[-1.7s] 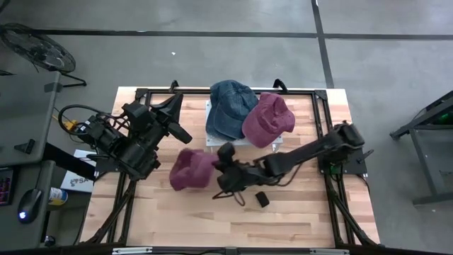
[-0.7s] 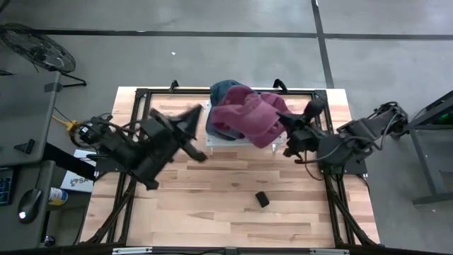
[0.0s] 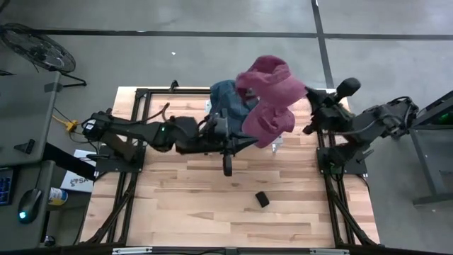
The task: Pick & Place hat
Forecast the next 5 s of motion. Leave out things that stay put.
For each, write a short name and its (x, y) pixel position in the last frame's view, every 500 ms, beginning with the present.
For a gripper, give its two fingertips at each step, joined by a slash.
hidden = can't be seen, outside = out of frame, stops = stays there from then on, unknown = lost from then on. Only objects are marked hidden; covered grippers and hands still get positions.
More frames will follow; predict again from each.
pink baseball cap: (272, 81) (275, 66) (279, 51) (281, 60) (285, 72) (280, 58) (258, 52) (234, 45) (230, 66) (231, 55) (238, 51)
robot's left gripper: (259, 138)/(259, 138) (252, 140)/(252, 140) (212, 131)/(212, 131) (201, 138)/(201, 138) (187, 144)/(187, 144) (186, 142)/(186, 142) (186, 143)/(186, 143) (186, 144)/(186, 144) (185, 148)/(185, 148) (180, 127)/(180, 127) (197, 100)/(198, 106)
robot's right gripper: (303, 90)/(303, 89) (320, 67)/(320, 67) (306, 65)/(307, 65) (303, 71)/(304, 71) (307, 83)/(307, 83) (302, 70)/(302, 70) (286, 67)/(286, 66) (266, 67)/(267, 67) (260, 89)/(261, 89) (253, 72)/(253, 72) (252, 65)/(252, 65)

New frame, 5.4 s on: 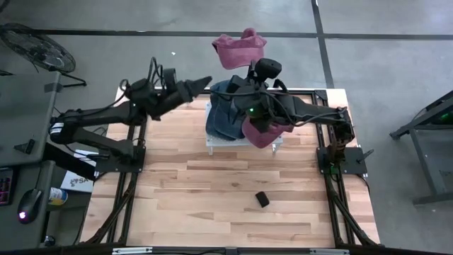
pink baseball cap: (239, 50) (227, 39) (218, 41) (212, 42) (212, 43) (209, 40) (201, 30) (204, 33) (206, 43) (208, 55) (205, 58)
robot's left gripper: (211, 77)/(212, 77) (212, 59)/(209, 55) (208, 52)/(204, 47) (209, 53)/(204, 49) (208, 54)/(208, 53) (210, 56)/(210, 56) (203, 45)/(203, 45) (201, 51)/(201, 51) (201, 76)/(201, 76) (200, 83)/(200, 84) (199, 85)/(199, 86)
robot's right gripper: (254, 61)/(254, 61) (247, 49)/(247, 49) (240, 49)/(240, 48) (237, 51)/(238, 51) (238, 52)/(238, 52) (242, 59)/(245, 56) (240, 66)/(247, 60) (255, 56)/(263, 50) (255, 73)/(259, 66) (256, 86)/(258, 80) (237, 81)/(238, 75)

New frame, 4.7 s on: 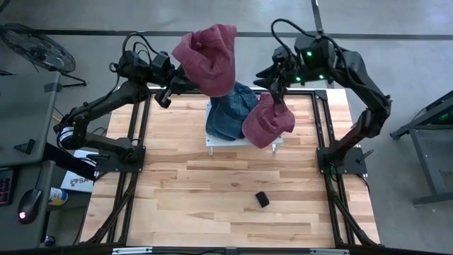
pink baseball cap: (209, 57) (203, 59) (183, 52) (177, 53) (182, 60) (187, 65) (191, 67) (192, 68) (193, 64) (206, 56) (219, 47)
robot's left gripper: (200, 84)/(199, 85) (194, 84)/(194, 84) (176, 76)/(175, 76) (168, 76)/(168, 76) (172, 84)/(172, 85) (176, 89)/(176, 89) (178, 89)/(178, 89) (177, 89)/(176, 89) (175, 90)/(174, 90) (178, 83)/(176, 86) (167, 65)/(165, 68)
robot's right gripper: (254, 84)/(256, 78) (228, 79)/(230, 74) (211, 82)/(211, 77) (214, 71)/(212, 67) (218, 73)/(214, 68) (223, 83)/(216, 79) (221, 90)/(214, 85) (218, 90)/(211, 85) (213, 91)/(209, 89) (206, 83)/(206, 83) (220, 72)/(220, 72)

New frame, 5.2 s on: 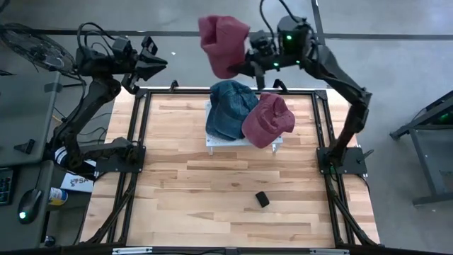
pink baseball cap: (224, 44) (266, 53) (254, 73) (229, 92) (203, 97) (178, 101) (159, 102) (155, 98) (172, 89) (222, 74) (278, 85)
robot's left gripper: (167, 63)/(166, 66) (167, 67)/(165, 70) (168, 68)/(167, 71) (168, 68)/(167, 71) (167, 74)/(165, 77) (159, 81)/(157, 84) (145, 89)/(144, 93) (138, 94)/(137, 98) (136, 96)/(134, 99) (136, 93)/(134, 97) (138, 89)/(136, 93)
robot's right gripper: (229, 68)/(229, 67) (265, 75)/(265, 75) (265, 101)/(265, 101) (226, 117)/(226, 116) (191, 125)/(191, 125) (174, 122)/(174, 122) (160, 125)/(160, 125) (153, 123)/(153, 123) (168, 116)/(168, 116) (209, 95)/(209, 95) (270, 101)/(270, 100)

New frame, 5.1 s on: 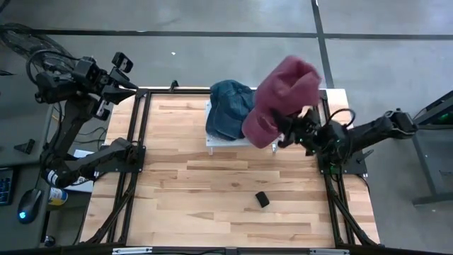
pink baseball cap: (288, 89) (286, 101) (284, 106) (281, 107) (278, 109) stops
robot's left gripper: (139, 88)/(137, 91) (146, 84)/(144, 87) (168, 86)/(166, 89) (207, 104)/(205, 106) (237, 117)/(236, 119) (250, 112)/(250, 115) (253, 125)/(252, 128) (252, 124)/(252, 127) (253, 123)/(251, 130) (258, 118)/(257, 124) (258, 116)/(257, 120)
robot's right gripper: (272, 105)/(272, 105) (277, 115)/(277, 115) (274, 123)/(274, 123) (272, 124)/(272, 124) (269, 126)/(269, 126) stops

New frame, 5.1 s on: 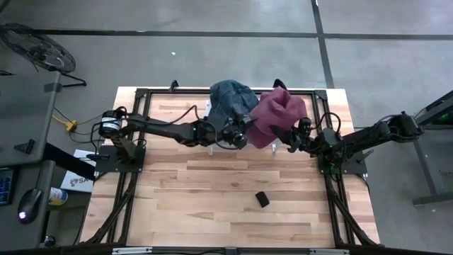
pink baseball cap: (277, 112) (275, 114) (279, 108) (272, 93) (271, 93) (275, 102) (275, 107) (272, 109) (270, 111) stops
robot's left gripper: (258, 117)/(257, 119) (256, 115)/(256, 115) (256, 107)/(256, 107) (252, 94)/(252, 94) (252, 94)/(252, 94) (256, 102)/(256, 102) (261, 112)/(261, 112) (259, 112)/(259, 113) (258, 117)/(258, 117) (257, 117)/(257, 119) (257, 119)/(255, 122)
robot's right gripper: (269, 127)/(268, 127) (269, 129)/(268, 128) (275, 125)/(274, 123) (279, 123)/(278, 121) (287, 116)/(287, 115) (303, 105)/(303, 105) (289, 103)/(289, 103) (273, 108)/(273, 108) (263, 114)/(263, 114) (262, 119)/(262, 119) (262, 118)/(262, 118)

